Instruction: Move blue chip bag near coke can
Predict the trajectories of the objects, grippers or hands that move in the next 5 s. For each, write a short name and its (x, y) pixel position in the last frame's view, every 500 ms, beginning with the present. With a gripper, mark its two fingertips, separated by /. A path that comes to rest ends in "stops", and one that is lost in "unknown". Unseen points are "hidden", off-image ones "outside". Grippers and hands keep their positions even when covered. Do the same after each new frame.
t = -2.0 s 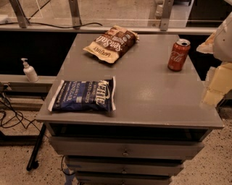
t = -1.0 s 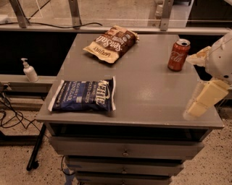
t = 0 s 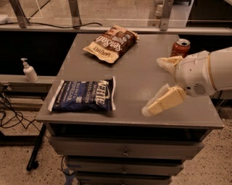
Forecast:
blue chip bag: (83, 95) (83, 95) (83, 95) (83, 95) (83, 95) (83, 95) (83, 94) (93, 96) (111, 98) (132, 100) (150, 102)
robot gripper: (144, 113)/(157, 60) (131, 111)/(149, 62) (118, 108)/(140, 64) (105, 108)/(131, 68) (98, 109)/(121, 74) (97, 105)/(115, 81) (105, 94)/(111, 89) (117, 92)/(119, 88) (136, 92)/(137, 90) (158, 95)/(160, 92) (178, 99)/(179, 96)

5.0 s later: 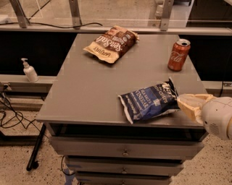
blue chip bag: (150, 102) (161, 92) (172, 83) (182, 77) (188, 75) (191, 76) (192, 78) stops
robot gripper: (178, 99)/(179, 96) (187, 87)/(189, 85) (197, 76)/(198, 73) (207, 71)/(208, 69) (213, 69)/(215, 67) (213, 72)/(219, 68) (207, 77)/(224, 68) (203, 79)/(227, 63) (200, 81)/(230, 58) (201, 78)/(231, 49) (205, 76)/(231, 42)

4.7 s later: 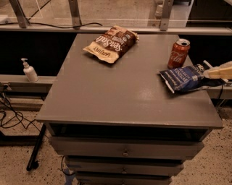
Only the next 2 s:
robot gripper: (204, 74)/(231, 43) (205, 77)/(231, 42) (212, 79)/(230, 40) (222, 81)/(226, 39) (231, 83)/(222, 37)

